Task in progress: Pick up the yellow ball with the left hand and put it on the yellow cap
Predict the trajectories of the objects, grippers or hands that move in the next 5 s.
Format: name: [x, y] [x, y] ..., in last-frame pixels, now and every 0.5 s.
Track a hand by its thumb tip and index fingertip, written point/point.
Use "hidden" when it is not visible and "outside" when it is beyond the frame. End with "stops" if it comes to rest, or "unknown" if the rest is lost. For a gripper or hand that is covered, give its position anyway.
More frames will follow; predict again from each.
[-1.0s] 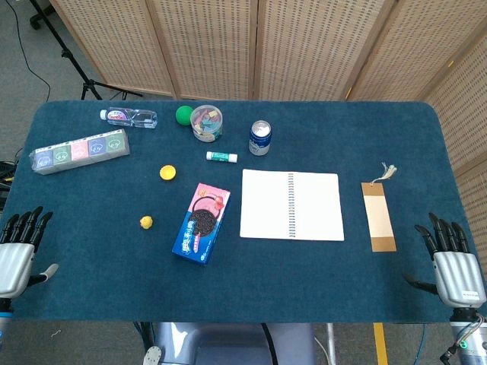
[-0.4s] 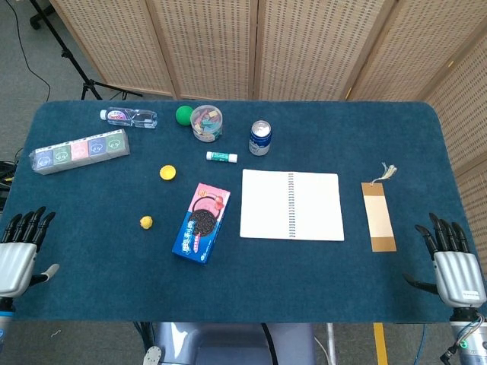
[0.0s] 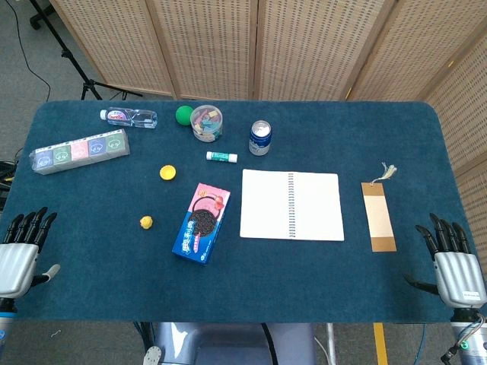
small yellow ball: [146, 222] [146, 222] [146, 222] [146, 222] [146, 222] [146, 222] [146, 222] [146, 222] [146, 220] [142, 211] [146, 190]
left robot hand: [59, 266]/[56, 213] [66, 257]/[67, 207] [94, 227]/[98, 197] [119, 227]/[123, 206] [133, 226]/[137, 210] [138, 227]/[142, 212] [141, 227]/[144, 214] [142, 227]/[146, 215] [145, 225]/[148, 214] [141, 217]/[144, 205] [144, 197]/[147, 184]

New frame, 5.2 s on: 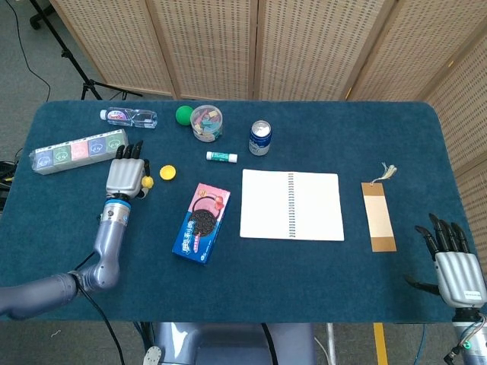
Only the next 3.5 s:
small yellow ball: [148, 182] [157, 170] [162, 169] [167, 170] stops
left robot hand: [145, 189]/[148, 176] [156, 177]/[158, 163] [161, 175]/[163, 162] [165, 175]/[168, 163] [166, 177]/[168, 164] [164, 178]/[167, 161] [160, 181]/[163, 154] [114, 221]/[114, 187]

